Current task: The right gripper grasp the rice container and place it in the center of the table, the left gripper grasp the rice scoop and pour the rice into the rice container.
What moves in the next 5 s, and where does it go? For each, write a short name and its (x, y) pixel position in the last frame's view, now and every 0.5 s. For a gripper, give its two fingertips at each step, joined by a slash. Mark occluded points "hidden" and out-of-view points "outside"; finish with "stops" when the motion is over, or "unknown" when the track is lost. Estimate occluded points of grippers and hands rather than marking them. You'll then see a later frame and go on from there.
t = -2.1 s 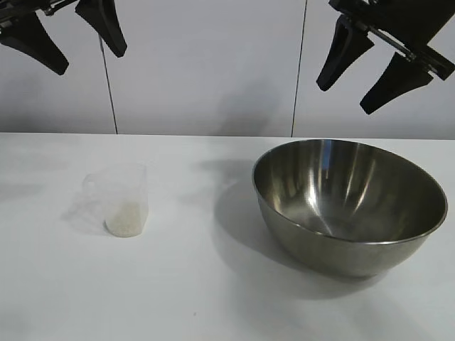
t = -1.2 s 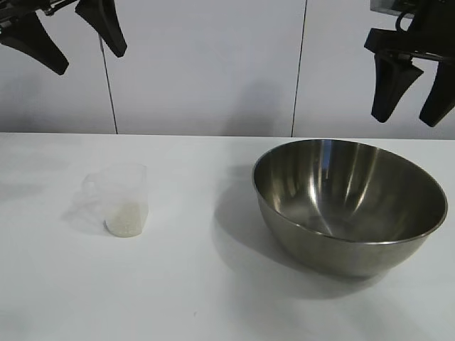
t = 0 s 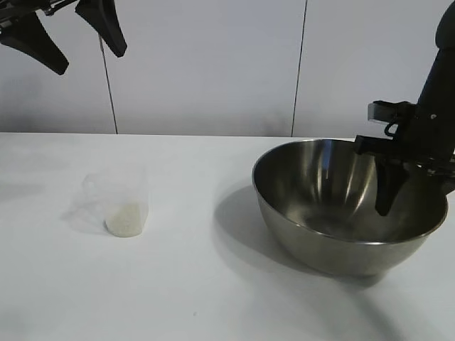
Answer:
stainless steel bowl: (350, 206) (306, 182) (242, 168) (221, 183) (221, 203) stops
robot's left gripper: (73, 73)/(112, 61) (73, 73)/(112, 61) (73, 73)/(112, 61) (73, 73)/(112, 61) (73, 73)/(112, 61) (73, 73)/(112, 61) (73, 72)/(112, 61) (74, 71)/(112, 60) (89, 57)/(125, 42) (84, 61)/(120, 50) (20, 97)/(64, 101)
robot's right gripper: (389, 215)/(414, 220) (376, 187)/(377, 188) (290, 185)/(292, 185) (290, 191)/(291, 192) (284, 212)/(294, 215) (303, 157)/(333, 163) (347, 85)/(379, 94) (345, 75)/(376, 86) stops

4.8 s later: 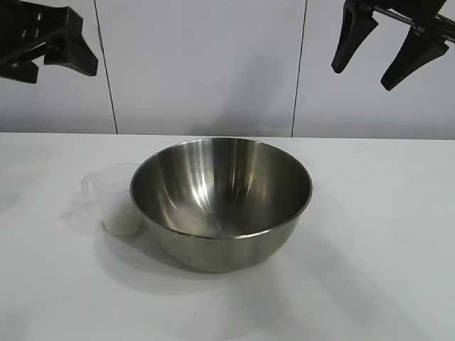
clear plastic scoop cup: (118, 200) (118, 200) (118, 200) (118, 200) (118, 200) (118, 200) (116, 199) (114, 197) (134, 174) (160, 146) (172, 125)
white rice: (123, 220) (123, 220) (123, 220) (123, 220) (123, 220) (123, 220) (120, 220) (117, 219) (133, 195) (154, 168) (159, 138)
robot's left gripper: (42, 80)/(82, 77) (2, 146)/(47, 154) (25, 170)/(63, 179) (39, 235)/(74, 243) (52, 228)/(84, 235) (55, 220)/(85, 227) (69, 196)/(97, 201) (92, 202)/(92, 202) (83, 133)/(83, 133) (128, 125)/(129, 125) (167, 92)/(167, 93)

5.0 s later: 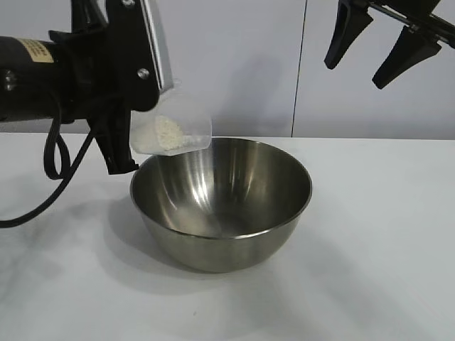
clear plastic scoop cup: (171, 124) (177, 126) (174, 132) (172, 129) (200, 87) (150, 45) (83, 82) (90, 161) (92, 200) (104, 205) (104, 207)
white rice: (158, 135) (170, 138) (206, 210) (221, 220) stops
robot's left gripper: (171, 91)/(171, 91) (201, 94)/(201, 95) (203, 109)/(202, 109) (198, 107)/(197, 108) (183, 56)/(183, 56) (123, 57)/(124, 57) (54, 91)/(55, 91) (61, 164)/(62, 164) (68, 198)/(69, 198) (58, 194)/(78, 199) (20, 226)/(44, 231)

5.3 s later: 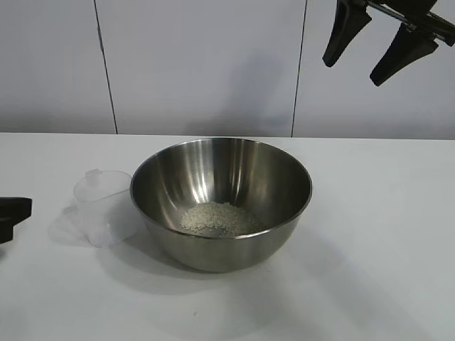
robot's left gripper: outside/(20, 228) outside/(4, 176) (52, 106)/(58, 81) (105, 111)/(122, 100) outside outside (60, 52)/(58, 26) (98, 33)/(112, 16) (101, 49)/(111, 64) (67, 12)/(90, 18) (113, 22)/(131, 16)

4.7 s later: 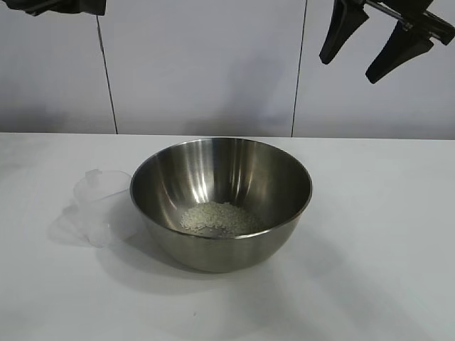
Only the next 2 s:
robot's left gripper: (75, 14)/(99, 16) (121, 30)/(138, 22) (116, 18)/(132, 8) (114, 66)/(130, 56) (112, 113)/(132, 99)

